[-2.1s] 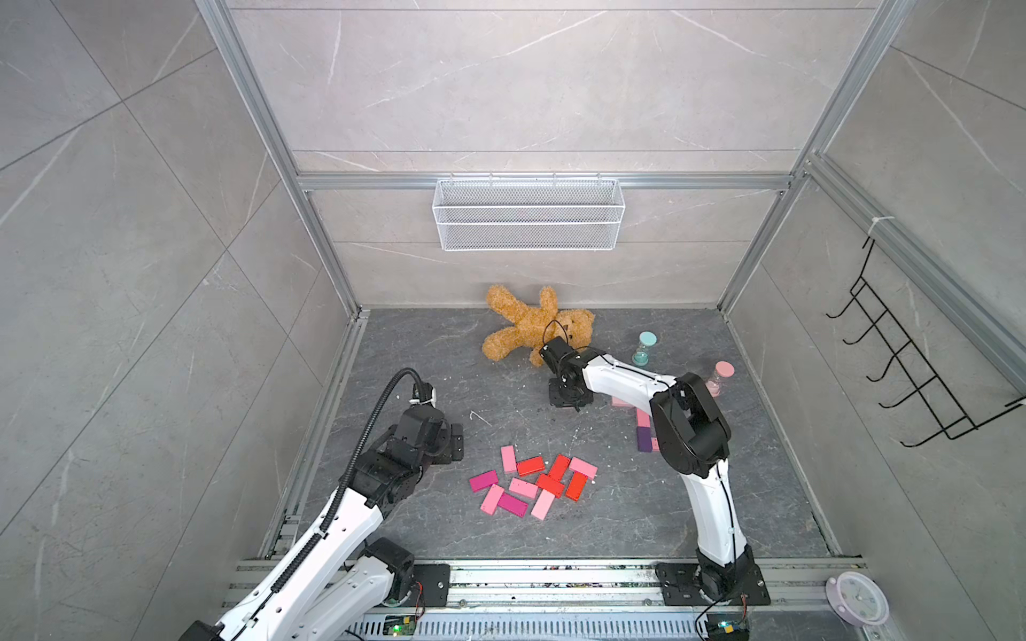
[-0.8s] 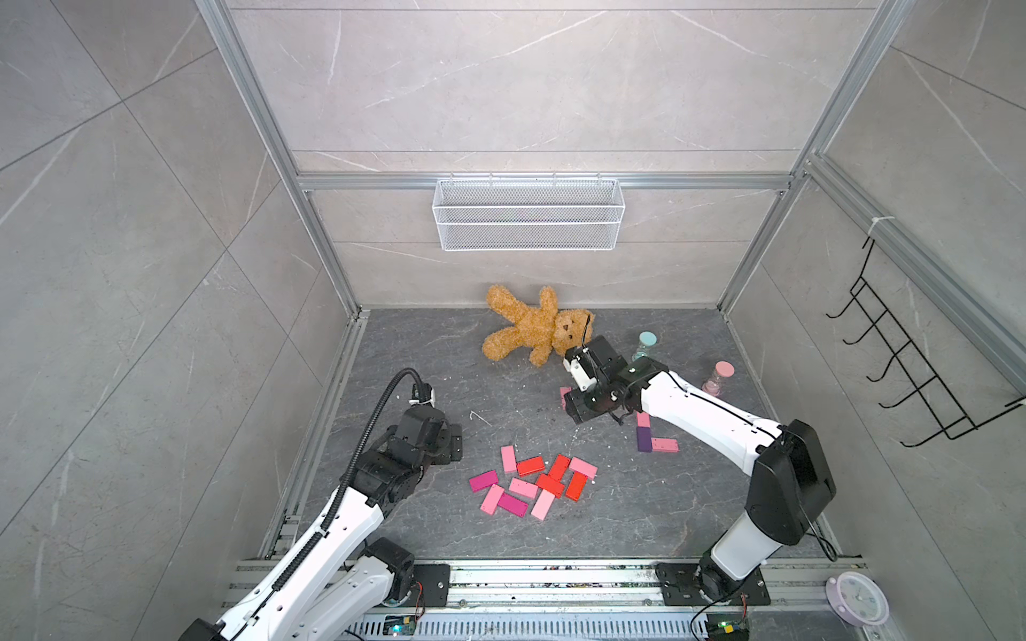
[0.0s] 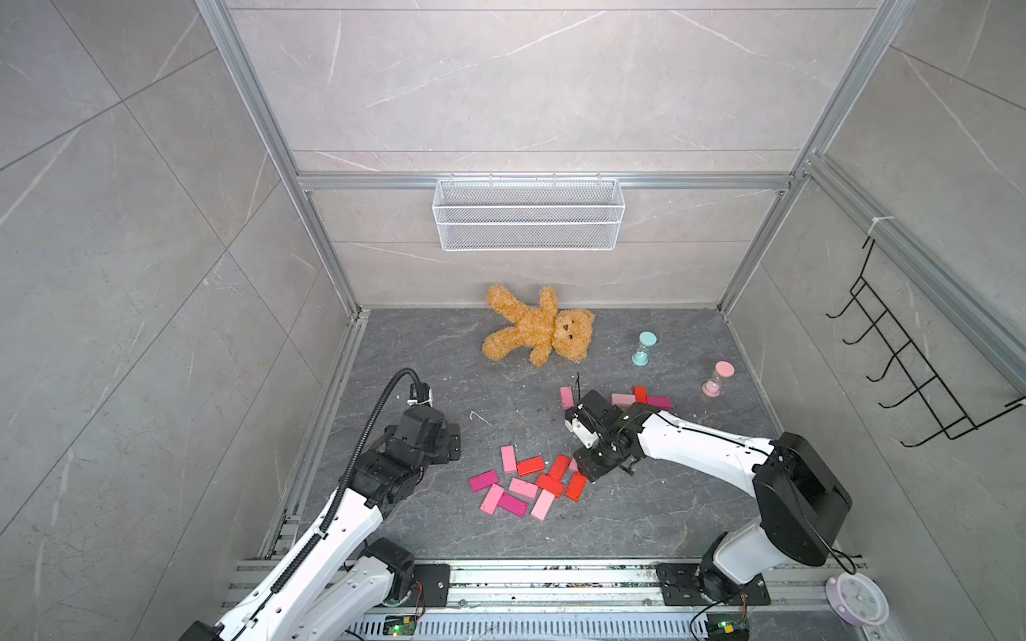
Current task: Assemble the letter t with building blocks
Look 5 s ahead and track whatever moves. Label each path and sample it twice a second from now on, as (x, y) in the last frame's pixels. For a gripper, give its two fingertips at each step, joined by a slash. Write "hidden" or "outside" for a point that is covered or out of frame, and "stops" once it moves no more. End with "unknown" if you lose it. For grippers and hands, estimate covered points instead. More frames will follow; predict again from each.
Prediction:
red block: (559, 466) (559, 466) (559, 466) (559, 466) (559, 466) (559, 466) hidden hidden hidden hidden (542, 399)
robot's left gripper: (410, 432)/(452, 430) (409, 432)/(452, 430) (409, 432)/(452, 430) (419, 433)/(460, 432) (473, 438)/(503, 446) (531, 445)/(556, 455) (550, 455)/(571, 462) (550, 464)/(567, 470) (550, 468)/(563, 473) (543, 453)/(554, 458) (526, 418)/(533, 427)
robot's right gripper: (580, 472)/(597, 461) (582, 474)/(598, 465) (580, 470)/(596, 461) (586, 463)/(605, 456) (592, 452)/(615, 446) (621, 436)/(649, 434) (627, 439)/(655, 437) stops

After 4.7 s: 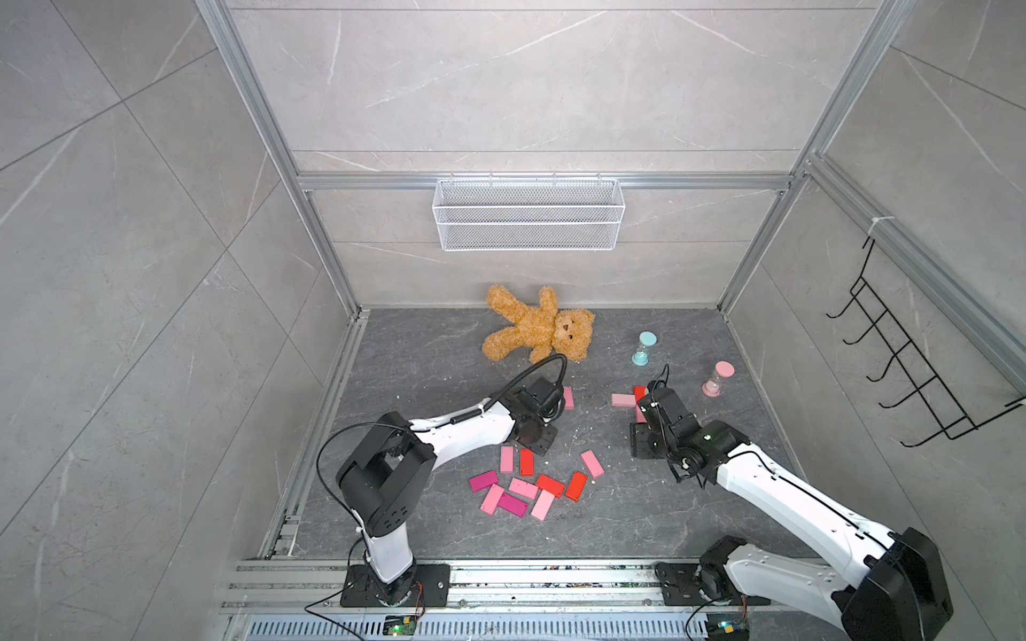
robot's left gripper: (534, 434)/(544, 440) (532, 402)/(537, 412) (540, 399)/(542, 409) (547, 405)/(547, 414) (551, 403)/(552, 413) (551, 401)/(553, 411) (551, 401)/(552, 410) (550, 401)/(552, 410) (549, 395)/(552, 409) (546, 394)/(550, 412) (544, 361)/(554, 381)
robot's right gripper: (633, 436)/(661, 435) (632, 435)/(660, 434) (633, 432)/(662, 432) (635, 433)/(664, 433) (636, 434)/(665, 433) (637, 435)/(666, 435) (637, 435)/(666, 435) (637, 436)/(666, 435) (626, 441)/(654, 440) (611, 449)/(637, 446) (596, 463)/(619, 458)

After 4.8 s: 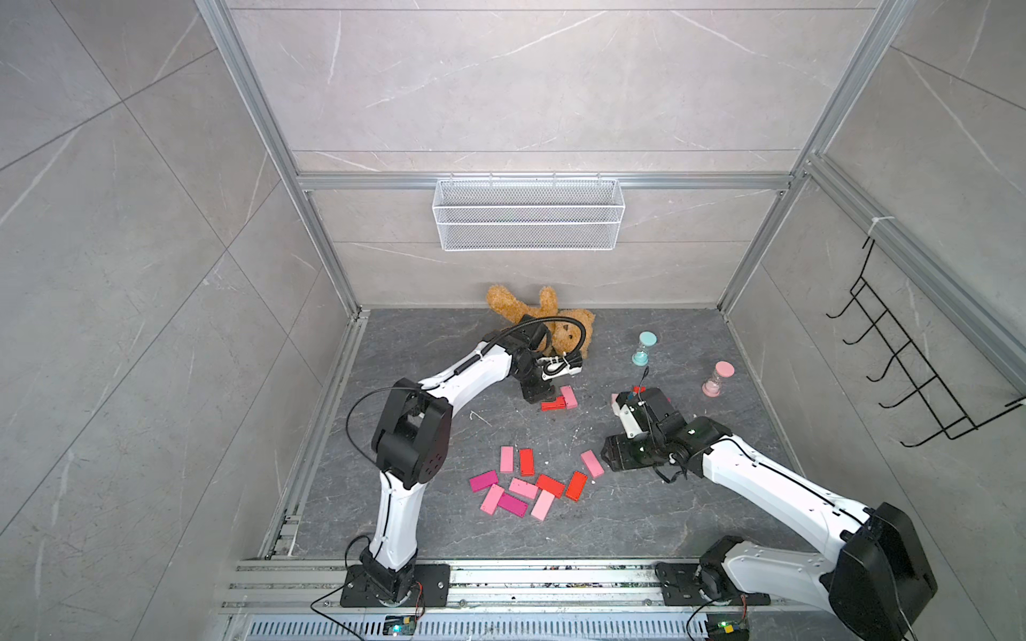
pink block: (592, 463) (592, 462) (592, 460) (592, 458) (589, 411) (598, 392) (596, 395) (591, 399) (588, 402) stops
robot's left gripper: (549, 379)/(555, 398) (503, 376)/(521, 393) (446, 409)/(471, 417) (427, 424)/(453, 429) stops
robot's right gripper: (602, 456)/(627, 452) (591, 469)/(612, 464) (588, 473)/(607, 468) (587, 459)/(597, 456) (579, 421)/(586, 412) (603, 388)/(607, 379) (599, 397)/(602, 388) (593, 404)/(594, 395) (590, 407)/(592, 397) stops

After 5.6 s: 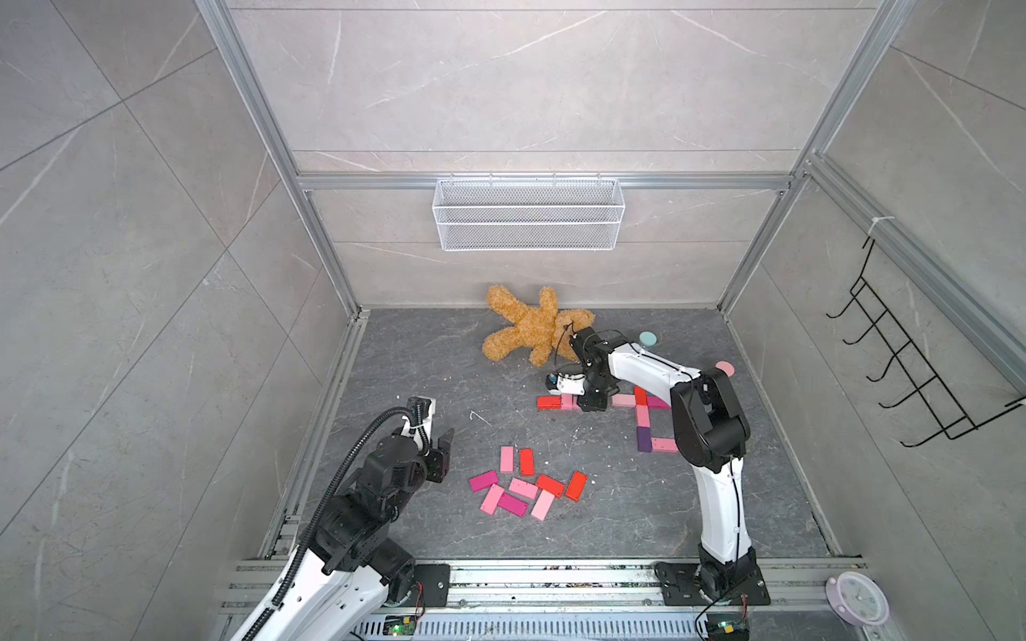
robot's right gripper: (585, 411)/(586, 401) (585, 412)/(586, 400) (585, 412)/(586, 401) (585, 412)/(585, 401) (585, 412)/(585, 401) (585, 412)/(585, 398) (583, 413)/(584, 397) (580, 410)/(581, 393) (582, 393)/(589, 376) (577, 421)/(593, 413) (571, 480)/(593, 477)

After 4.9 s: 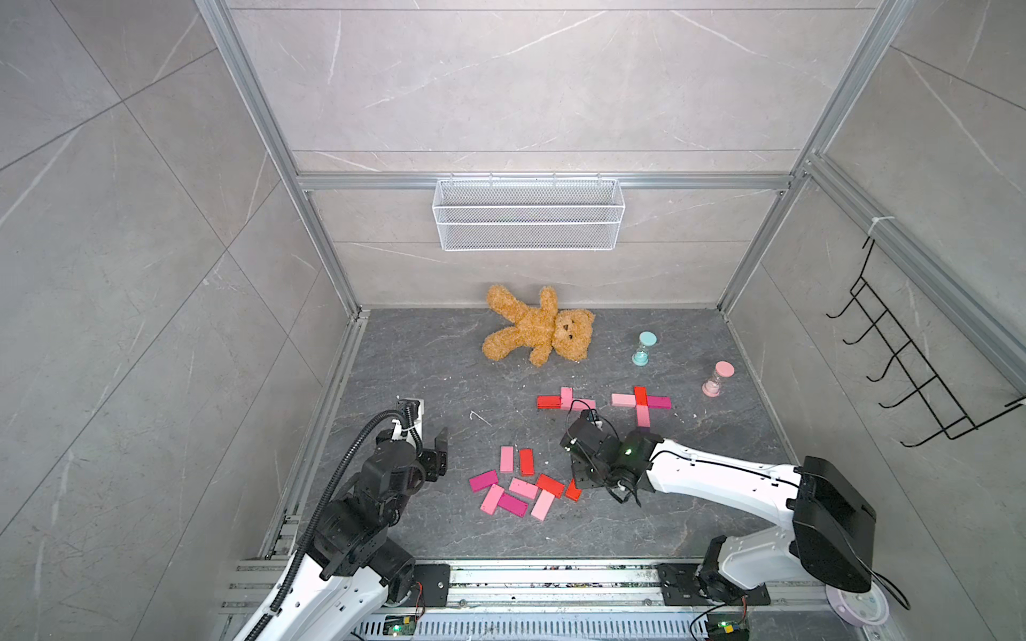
red block: (575, 486) hidden hidden hidden (564, 440) (564, 432) (566, 429) stops
robot's right gripper: (575, 471)/(596, 468) (567, 487)/(589, 489) (569, 485)/(585, 488) (566, 468)/(578, 469) (557, 439)/(569, 440) (558, 430)/(570, 431) (561, 428)/(573, 429) stops

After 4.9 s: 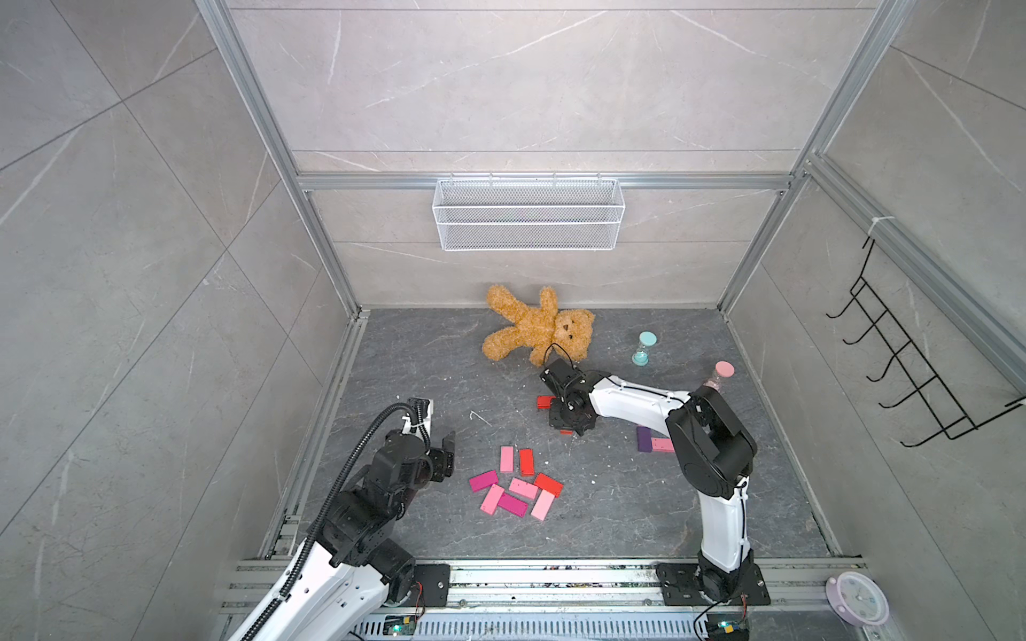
red block: (550, 484) (550, 484) (550, 484) (550, 484) (550, 484) (550, 484) (550, 484) (550, 484) hidden hidden (566, 462)
robot's right gripper: (560, 422)/(572, 423) (561, 421)/(573, 422) (560, 420)/(573, 421) (559, 420)/(573, 421) (556, 420)/(573, 421) (559, 418)/(578, 417) (548, 472)/(564, 460) (543, 487)/(556, 474) (545, 484)/(553, 476) (553, 472)/(565, 469) (559, 450)/(572, 451)

